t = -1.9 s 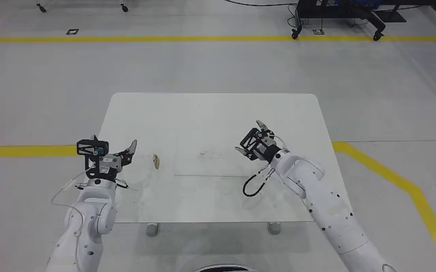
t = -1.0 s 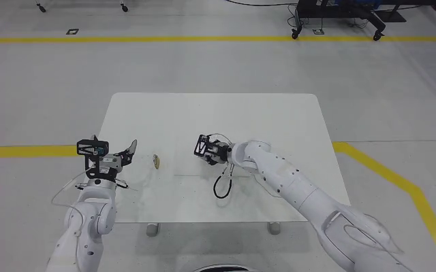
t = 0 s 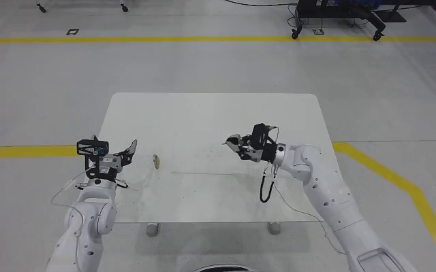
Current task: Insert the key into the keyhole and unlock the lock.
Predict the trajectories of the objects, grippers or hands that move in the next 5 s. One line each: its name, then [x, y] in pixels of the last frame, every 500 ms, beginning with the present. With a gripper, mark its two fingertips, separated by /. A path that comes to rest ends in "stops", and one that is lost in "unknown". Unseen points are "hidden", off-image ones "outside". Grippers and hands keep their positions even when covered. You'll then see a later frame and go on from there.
small silver key: [225, 143] [238, 141] [227, 134] [215, 133] [209, 135] [206, 135] [204, 137] [206, 140] [211, 136] [216, 129] [217, 128]
robot's left gripper: [95, 137]/[140, 142] [95, 137]/[140, 142] [160, 139]/[170, 156] [195, 135]/[199, 147] [206, 137]/[209, 142] [206, 137]/[206, 138] [202, 134]/[202, 134] [204, 138]/[204, 138] [177, 135]/[190, 144] [140, 156]/[174, 166] [153, 158]/[170, 161]
robot's right gripper: [225, 142]/[225, 142] [238, 140]/[238, 140] [227, 131]/[227, 131] [216, 130]/[216, 130] [208, 132]/[208, 132] [207, 132]/[207, 132] [208, 139]/[208, 132] [206, 142]/[206, 141] [218, 129]/[218, 129] stops

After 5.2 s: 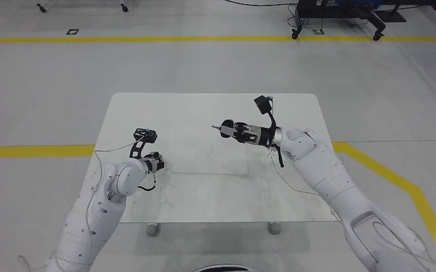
small silver key: [217, 128] [217, 128] [217, 128] [217, 128] [219, 123] [221, 122] [221, 126] [220, 127] [221, 137] [221, 148] [222, 159]
brass padlock: [159, 160] [160, 154] [168, 148] [183, 145] [194, 141] [202, 146] [199, 148] [200, 150] [202, 152] [204, 153] [206, 155]
robot's left gripper: [160, 159]/[163, 160] [159, 156]/[160, 156] [176, 144]/[176, 144] [186, 147]/[186, 147] [191, 139]/[191, 138] [200, 144]/[199, 144] [197, 145]/[197, 145] [198, 148]/[198, 148] [197, 145]/[197, 144] [202, 148]/[202, 147] [203, 154]/[203, 153]
robot's right gripper: [219, 129]/[219, 128] [219, 129]/[219, 128] [219, 128]/[219, 128] [219, 128]/[219, 128] [222, 124]/[222, 123] [223, 123]/[223, 123] [223, 128]/[223, 127] [222, 129]/[222, 129] [222, 136]/[222, 136] [221, 154]/[221, 154] [223, 161]/[223, 161]

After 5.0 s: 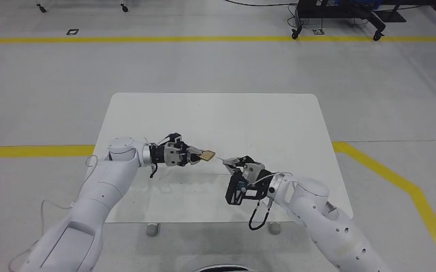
small silver key: [222, 160] [222, 162] [222, 164] [220, 164] [215, 160] [217, 157] [220, 157] [220, 154] [222, 140] [226, 133] [228, 139]
brass padlock: [206, 155] [207, 156] [207, 157] [209, 158] [208, 161] [202, 161] [199, 154] [199, 148] [197, 142] [199, 138] [206, 138]
robot's left gripper: [203, 154]/[203, 153] [204, 157]/[204, 156] [205, 157]/[205, 156] [207, 157]/[207, 156] [208, 162]/[208, 162] [205, 161]/[205, 160] [202, 152]/[202, 152] [202, 145]/[202, 145] [204, 145]/[204, 145] [204, 135]/[204, 135] [211, 135]/[211, 135]
robot's right gripper: [223, 162]/[223, 161] [220, 165]/[220, 164] [219, 167]/[219, 167] [222, 163]/[222, 163] [216, 158]/[216, 158] [218, 156]/[218, 156] [220, 161]/[220, 160] [222, 161]/[222, 160] [230, 137]/[230, 137] [230, 132]/[230, 131] [229, 143]/[229, 143]

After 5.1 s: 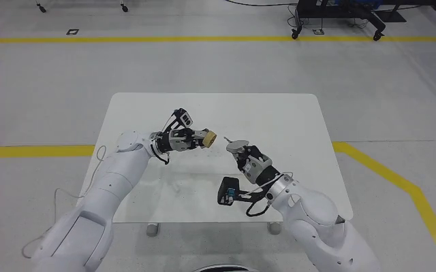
small silver key: [228, 140] [236, 132] [226, 144] [218, 150] [220, 149] [219, 150] [218, 153] [223, 150] [222, 152] stops
robot's left gripper: [211, 135]/[211, 135] [211, 135]/[211, 135] [212, 133]/[212, 133] [211, 136]/[211, 135] [212, 138]/[212, 138] [213, 140]/[213, 139] [213, 138]/[213, 138] [210, 125]/[210, 125] [219, 133]/[219, 133] stops
robot's right gripper: [229, 143]/[229, 143] [237, 135]/[237, 134] [226, 148]/[226, 148] [219, 153]/[219, 153] [221, 151]/[221, 151] [220, 153]/[219, 152] [219, 157]/[219, 157] [225, 152]/[224, 152] [217, 162]/[217, 162] [219, 156]/[219, 156] [220, 151]/[220, 150]

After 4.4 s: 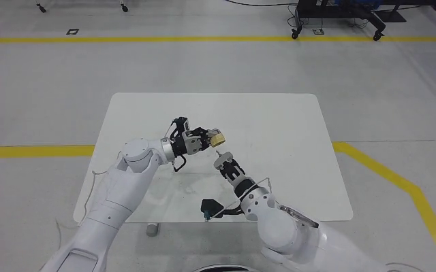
small silver key: [219, 154] [219, 152] [219, 150] [220, 150] [220, 149] [218, 145] [215, 140] [213, 136] [216, 137] stops
brass padlock: [216, 138] [215, 139] [214, 141] [216, 142] [217, 143] [213, 138] [210, 133] [207, 127] [210, 128] stops
robot's left gripper: [221, 133]/[221, 133] [218, 133]/[218, 133] [220, 136]/[220, 136] [220, 138]/[220, 137] [221, 139]/[221, 139] [219, 137]/[219, 137] [215, 129]/[215, 128] [210, 119]/[210, 119] [209, 114]/[209, 114] [216, 120]/[216, 120] [215, 123]/[215, 123]
robot's right gripper: [220, 157]/[220, 157] [219, 152]/[219, 151] [218, 152]/[218, 152] [219, 152]/[218, 152] [221, 154]/[217, 149] [218, 158]/[213, 148] [218, 159]/[219, 150] [222, 167]/[229, 134] [222, 157]/[224, 138] [220, 148]/[220, 148] [218, 144]/[218, 143]

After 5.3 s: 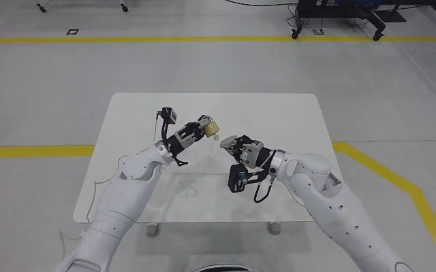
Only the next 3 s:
small silver key: [215, 136] [215, 137] [216, 137] [218, 135] [217, 139] [214, 149] [211, 160]
brass padlock: [210, 127] [211, 129] [211, 130] [212, 129] [212, 132] [210, 142] [208, 151]
robot's left gripper: [212, 119]/[212, 119] [213, 122]/[213, 122] [213, 123]/[213, 123] [213, 124]/[213, 124] [215, 123]/[214, 123] [211, 122]/[211, 122] [211, 142]/[211, 142]
robot's right gripper: [220, 143]/[220, 141] [223, 144]/[224, 130] [217, 141]/[217, 133] [215, 137]/[215, 137] [221, 132]/[221, 131] [222, 139]/[228, 126] [239, 144]/[266, 107]

